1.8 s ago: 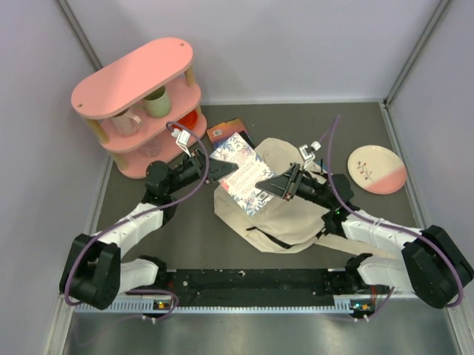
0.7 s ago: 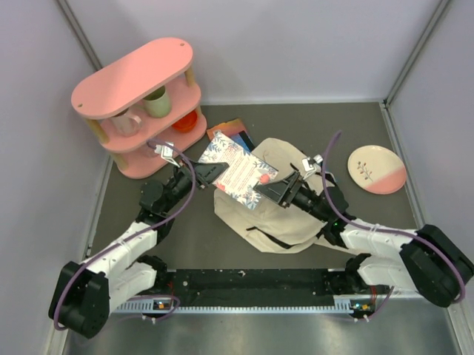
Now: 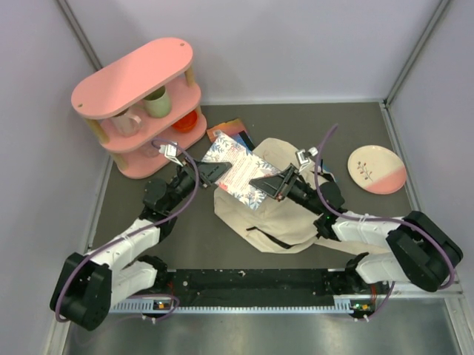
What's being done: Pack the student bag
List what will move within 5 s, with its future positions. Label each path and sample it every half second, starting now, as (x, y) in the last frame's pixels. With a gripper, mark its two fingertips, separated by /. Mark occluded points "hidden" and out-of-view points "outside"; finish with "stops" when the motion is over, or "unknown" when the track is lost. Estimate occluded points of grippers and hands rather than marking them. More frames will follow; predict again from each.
white floral book: (240, 171) (268, 173) (308, 179) (330, 180) (358, 175) (382, 177) (385, 179) (382, 180) (376, 183) (373, 184) (372, 185)
robot's left gripper: (229, 165)/(231, 163) (221, 169)/(233, 166) (212, 173)/(228, 167) (224, 178)/(240, 172) (236, 177)/(261, 184) (300, 198)/(320, 216) (310, 215)/(328, 235) (301, 214)/(307, 220) (295, 205)/(304, 214) (294, 206)/(306, 216) (294, 203)/(305, 211)
robot's right gripper: (250, 181)/(250, 181) (277, 182)/(279, 183) (317, 191)/(320, 192) (331, 192)/(335, 194) (349, 190)/(353, 192) (380, 187)/(384, 190) (382, 190)/(386, 193) (379, 192)/(383, 194) (374, 194)/(378, 196) (372, 195)/(376, 197) (370, 195)/(374, 197)

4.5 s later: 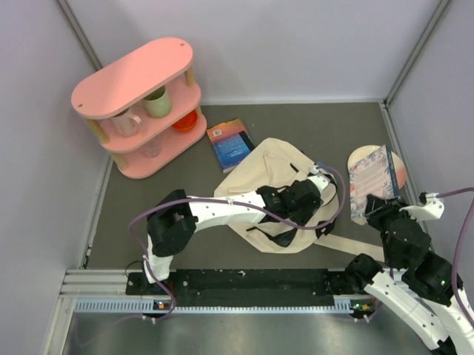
white floral book: (373, 184) (372, 185) (368, 185) (341, 197) (319, 214) (303, 211) (293, 206) (286, 202) (277, 192) (272, 191) (270, 191)
robot's left gripper: (294, 206)/(306, 216) (294, 203)/(305, 211) (299, 206)/(299, 206) (274, 171)/(274, 171) (277, 174)/(277, 174) (282, 173)/(282, 173) (284, 173)/(284, 173) (282, 170)/(282, 170) (284, 172)/(284, 172) (285, 173)/(285, 173) (286, 175)/(286, 175)
robot's right gripper: (371, 195)/(375, 197) (370, 195)/(374, 197) (368, 195)/(372, 198) (345, 204)/(348, 206) (322, 221)/(325, 223) (310, 220)/(313, 222) (298, 212)/(301, 214) (293, 209)/(295, 212) (280, 195)/(282, 197) (271, 195)/(282, 204) (288, 212)/(290, 214)

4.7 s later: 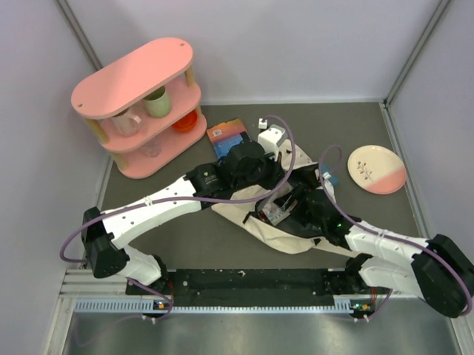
cream backpack: (276, 197) (276, 197) (276, 198) (276, 198) (277, 198) (277, 198) (277, 198) (274, 200) (269, 203) stops
robot's left gripper: (285, 174)/(285, 174) (286, 176)/(286, 176) (287, 180)/(287, 180) (286, 188)/(286, 188) (294, 205)/(305, 214) (255, 197)/(278, 205) (221, 226)/(242, 224) (214, 211)/(236, 205) (206, 190)/(228, 185) (204, 178)/(227, 173) (211, 163)/(231, 156)
robot's right gripper: (276, 201)/(288, 210) (289, 211)/(290, 213) (281, 202)/(284, 205) (294, 192)/(304, 200) (349, 188)/(362, 200) (337, 180)/(363, 192) (331, 173)/(352, 186) (315, 201)/(319, 204) (309, 201)/(323, 209) (310, 163)/(325, 170) (269, 140)/(282, 146)

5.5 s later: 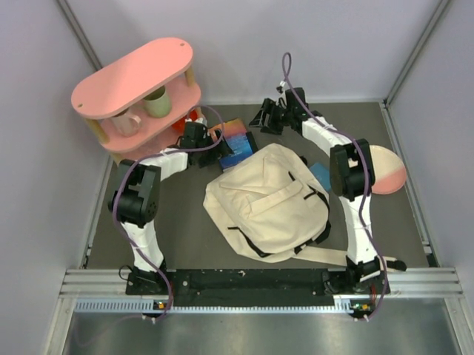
blue and orange book: (232, 144) (233, 144) (235, 142) (236, 141) (236, 140) (236, 138) (236, 134) (238, 130) (243, 127) (254, 154) (264, 199)
robot's left gripper: (215, 161)/(233, 153) (220, 161)/(236, 152) (223, 160)/(236, 152) (225, 159)/(235, 153) (227, 160)/(234, 155) (228, 160)/(235, 155) (224, 149)/(237, 143) (214, 148)/(229, 143) (207, 148)/(223, 144) (210, 161)/(224, 158) (226, 206)/(239, 202)
robot's right gripper: (248, 126)/(259, 131) (243, 136)/(253, 141) (246, 139)/(250, 141) (245, 136)/(248, 137) (243, 135)/(247, 136) (244, 136)/(246, 136) (240, 128)/(242, 129) (246, 121)/(248, 122) (251, 110)/(252, 111) (272, 132)/(273, 132) (278, 196)/(279, 198)

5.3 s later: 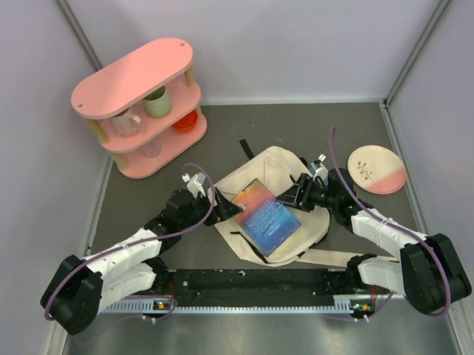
blue and orange book: (265, 217) (267, 217) (266, 216) (264, 215) (254, 202) (251, 177) (250, 156) (253, 155) (256, 155) (256, 155) (259, 149)
robot's left gripper: (229, 214)/(242, 209) (238, 222)/(252, 217) (241, 217)/(254, 214) (250, 204)/(257, 203) (244, 191)/(248, 191) (225, 164)/(230, 163) (237, 150)/(240, 149) (244, 150)/(246, 149) (241, 153)/(243, 152) (239, 152)/(240, 151) (244, 144)/(245, 143)
robot's right gripper: (276, 198)/(283, 202) (277, 207)/(289, 209) (274, 211)/(282, 212) (267, 215)/(275, 216) (273, 198)/(286, 198) (276, 189)/(283, 193) (270, 187)/(274, 194) (267, 176)/(270, 182) (268, 169)/(268, 172) (276, 170)/(277, 172) (276, 174)/(277, 178)

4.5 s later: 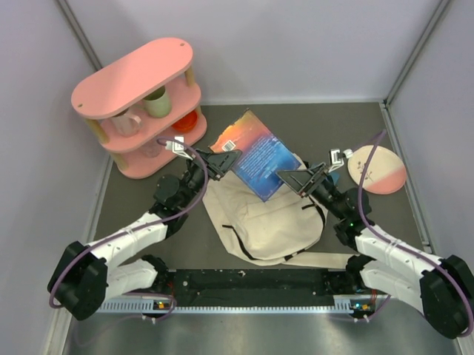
blue and orange book: (256, 155) (259, 149) (261, 146) (261, 146) (260, 146) (264, 156) (263, 169) (266, 168) (263, 176) stops
robot's left gripper: (239, 152)/(240, 151) (244, 144)/(245, 143) (246, 142)/(247, 140) (244, 143)/(245, 142) (243, 145)/(243, 143) (247, 159)/(252, 159) (239, 159)/(246, 161) (245, 160)/(249, 163) (249, 162)/(252, 167) (249, 165)/(250, 167) (250, 162)/(250, 164)
robot's right gripper: (277, 170)/(277, 172) (276, 174)/(277, 179) (270, 170)/(269, 176) (275, 162)/(274, 163) (275, 160)/(276, 160) (278, 167)/(280, 167) (278, 178)/(279, 178) (280, 177)/(281, 176) (280, 182)/(281, 181) (280, 184)/(281, 183) (289, 183)/(298, 182)

